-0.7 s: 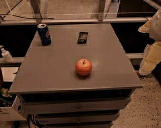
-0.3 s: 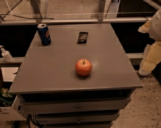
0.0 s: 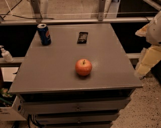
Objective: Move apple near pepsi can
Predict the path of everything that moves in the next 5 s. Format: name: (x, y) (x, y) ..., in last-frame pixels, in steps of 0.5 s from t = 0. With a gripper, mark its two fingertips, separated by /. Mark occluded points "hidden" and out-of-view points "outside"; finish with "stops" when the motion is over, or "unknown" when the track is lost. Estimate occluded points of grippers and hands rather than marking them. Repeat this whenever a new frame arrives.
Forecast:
red apple: (84, 67) (84, 67) (84, 67) (84, 67) (84, 67) (84, 67) (84, 66) (86, 63) (87, 61) (83, 60) (71, 59)
white robot gripper with yellow fingers: (137, 75)/(136, 34) (121, 78)/(124, 40) (107, 80)/(113, 45) (96, 82)/(103, 49) (86, 86)/(95, 54) (80, 83)/(88, 56) (78, 79)/(86, 56) (80, 73)/(87, 55) (81, 67)/(88, 53) (77, 67)/(84, 53) (66, 66)/(71, 51)

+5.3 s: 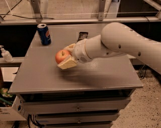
red apple: (63, 57) (59, 48) (60, 42) (61, 39) (60, 40) (54, 42) (53, 42) (53, 42) (53, 42) (52, 43) (52, 44)
white robot gripper with yellow fingers: (58, 65)/(63, 49) (54, 56)/(59, 41) (56, 49)/(60, 36) (56, 45)/(61, 33) (54, 45)/(60, 34) (48, 47)/(55, 37) (47, 47)/(54, 38) (47, 47)/(53, 38) (48, 47)/(54, 38) (47, 52)/(56, 35) (50, 53)/(61, 33)

